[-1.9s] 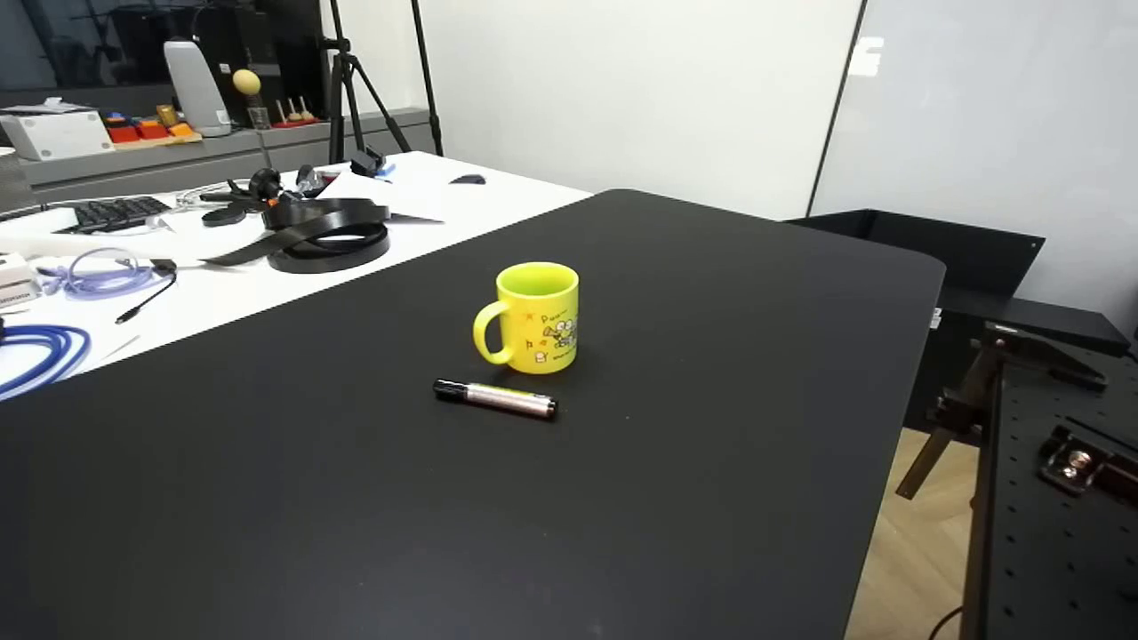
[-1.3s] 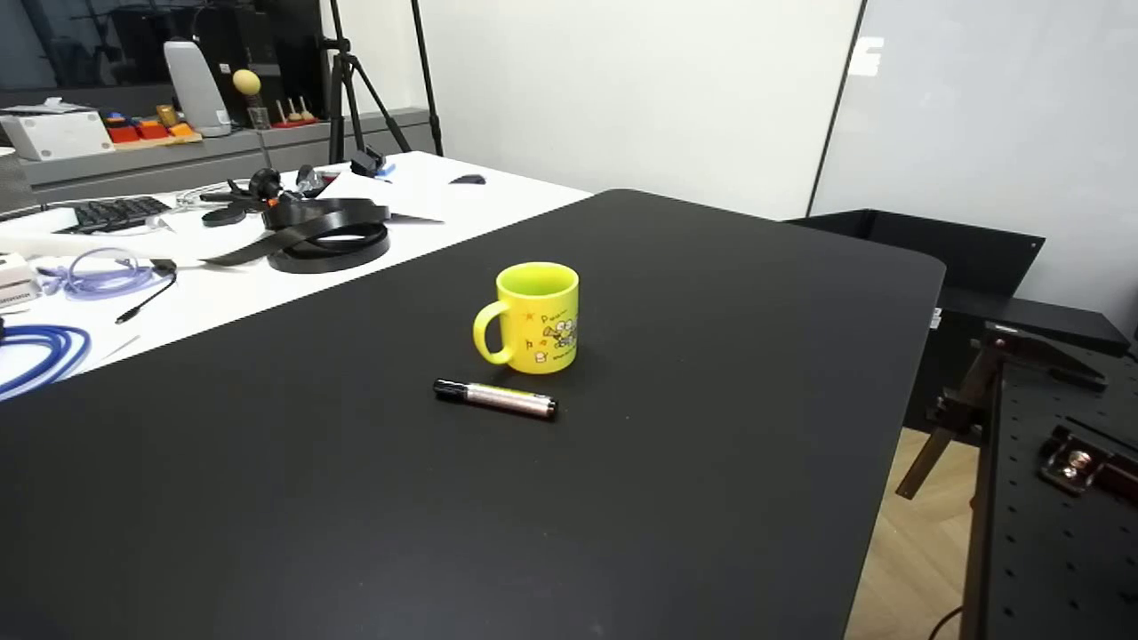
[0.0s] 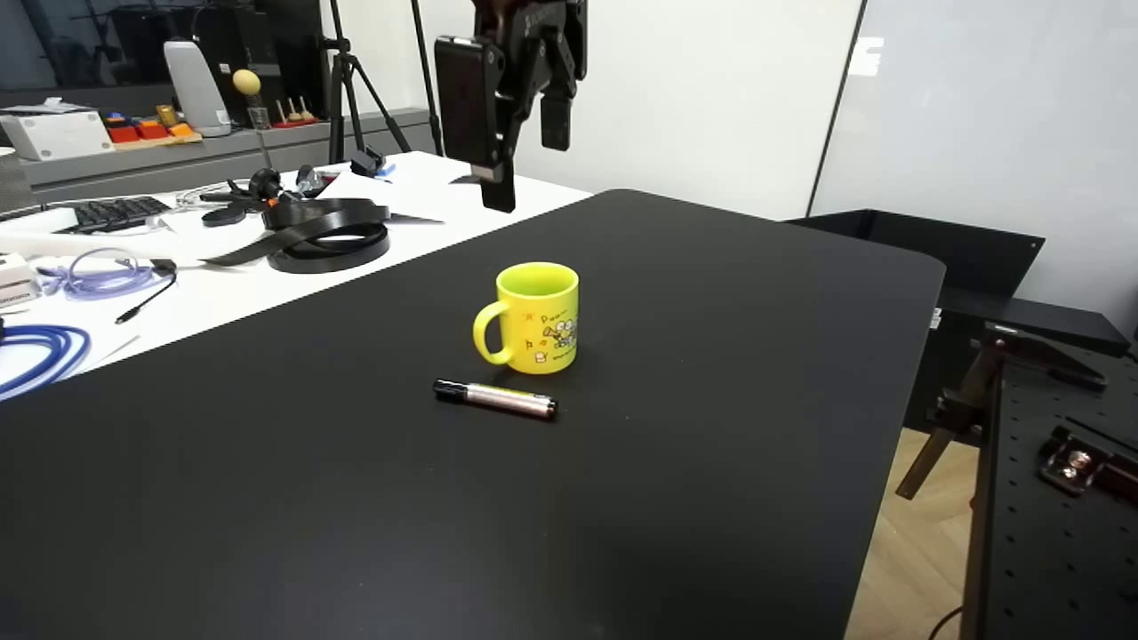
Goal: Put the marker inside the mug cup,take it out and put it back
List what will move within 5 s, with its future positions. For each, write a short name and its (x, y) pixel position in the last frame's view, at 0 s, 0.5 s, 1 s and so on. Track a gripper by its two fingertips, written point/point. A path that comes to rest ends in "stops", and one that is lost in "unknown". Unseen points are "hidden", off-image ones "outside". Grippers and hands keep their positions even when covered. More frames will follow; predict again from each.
black and silver marker: (496, 398) (496, 398) (496, 398) (496, 398) (496, 398) (496, 398) (496, 398) (493, 398) (474, 348) (494, 299) (521, 249)
gripper: (549, 146)/(498, 202) (560, 240)/(515, 304) (522, 329)/(464, 388) (506, 352)/(451, 409) (519, 360)/(471, 417) (531, 367)/(485, 424) (541, 388)/(511, 431) (527, 405)/(517, 420) (512, 364)/(501, 378) (509, 249)/(495, 261) (569, 207)/(552, 215)

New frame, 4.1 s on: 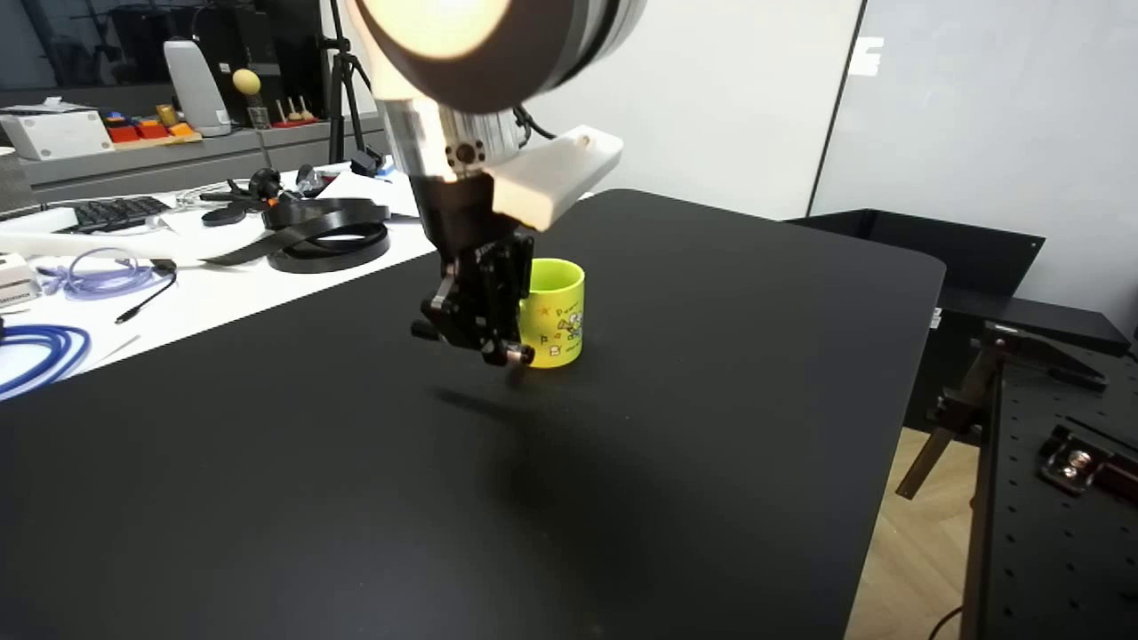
black and silver marker: (471, 341) (498, 292) (525, 243) (544, 214) (550, 228) (555, 241) (555, 251) (547, 256) (541, 266) (534, 282) (533, 297)
gripper: (509, 351)/(497, 365) (514, 235)/(500, 246) (575, 209)/(557, 217) (577, 220)/(558, 228) (606, 237)/(587, 243) (597, 245)/(578, 250) (583, 257)/(564, 260) (572, 262)/(551, 263) (562, 272)/(540, 271) (552, 273)/(514, 268) (568, 258)/(490, 250)

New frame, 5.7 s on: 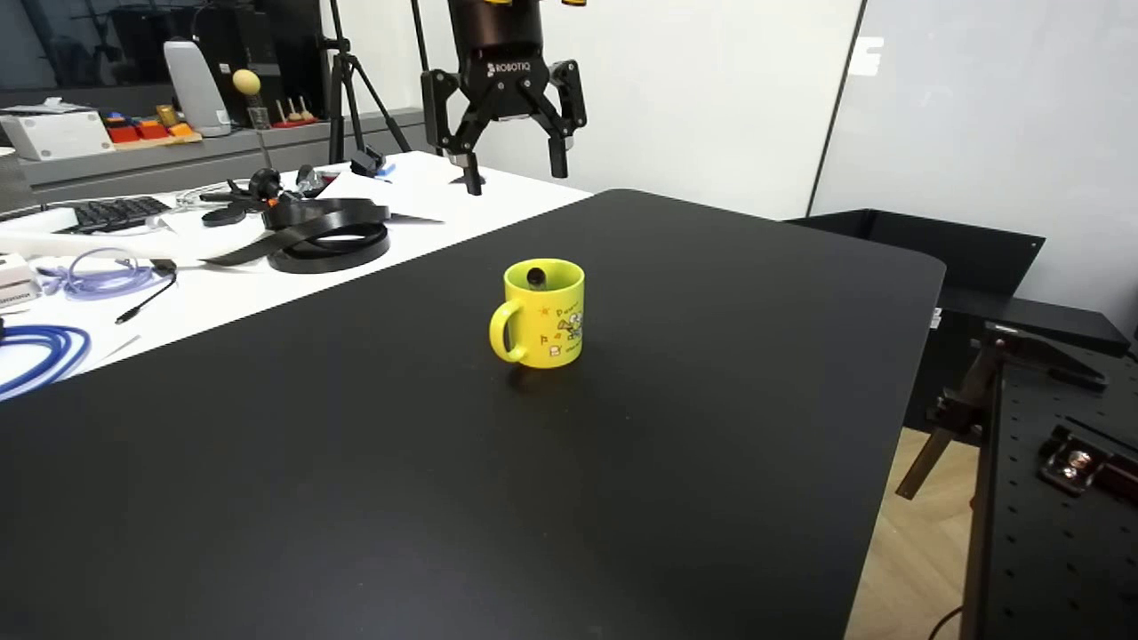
black and silver marker: (533, 297) (533, 297) (533, 297) (533, 297) (533, 297) (538, 298) (539, 286) (533, 263) (525, 240) (498, 231) (466, 268)
gripper: (556, 177)/(479, 194) (556, 217)/(488, 242) (570, 251)/(503, 282) (586, 264)/(518, 296) (586, 264)/(518, 296) (577, 277)/(534, 295) (562, 277)/(545, 284) (551, 257)/(533, 264) (542, 207)/(523, 214) (516, 192)/(497, 201) (478, 232)/(461, 243)

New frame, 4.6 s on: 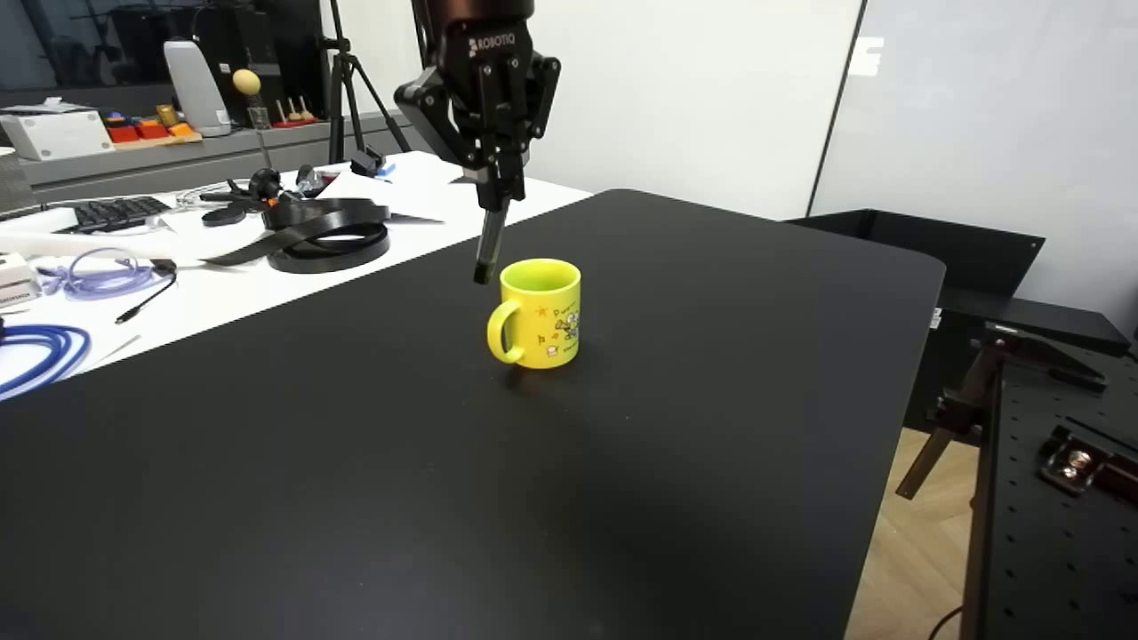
black and silver marker: (493, 231) (459, 278) (464, 317) (471, 355) (477, 377) (480, 393) stops
gripper: (509, 197)/(490, 207) (476, 244)/(460, 255) (492, 301)/(478, 314) (492, 322)/(479, 336) (490, 322)/(478, 336) (526, 332)/(493, 377) (584, 324)/(541, 388) (545, 306)/(491, 366) (509, 317)/(451, 374) (495, 343)/(440, 400) (488, 371)/(436, 426)

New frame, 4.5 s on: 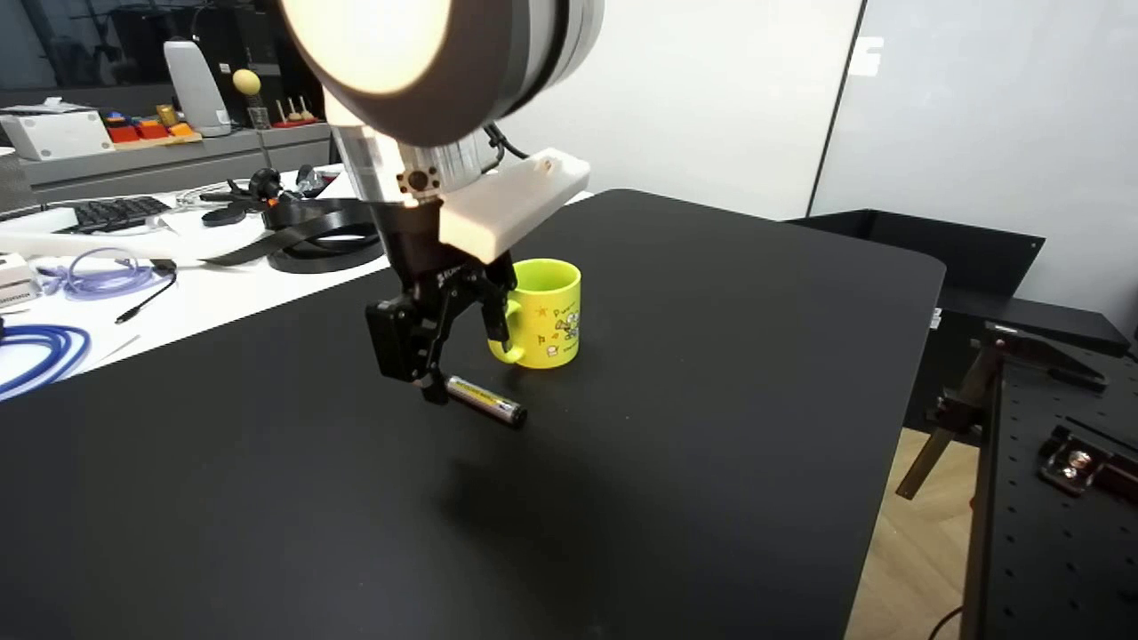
black and silver marker: (473, 398) (471, 394) (469, 390) (468, 382) (472, 324) (506, 269) (528, 243) (544, 259) (552, 255) (545, 246) (538, 248)
gripper: (496, 340)/(440, 397) (489, 369)/(435, 426) (485, 389)/(460, 416) (472, 381)/(459, 393) (479, 323)/(464, 335) (520, 268)/(503, 275) (536, 246)/(517, 251) (559, 272)/(541, 277) (565, 259)/(547, 263) (556, 256)/(537, 259) (544, 276)/(525, 278)

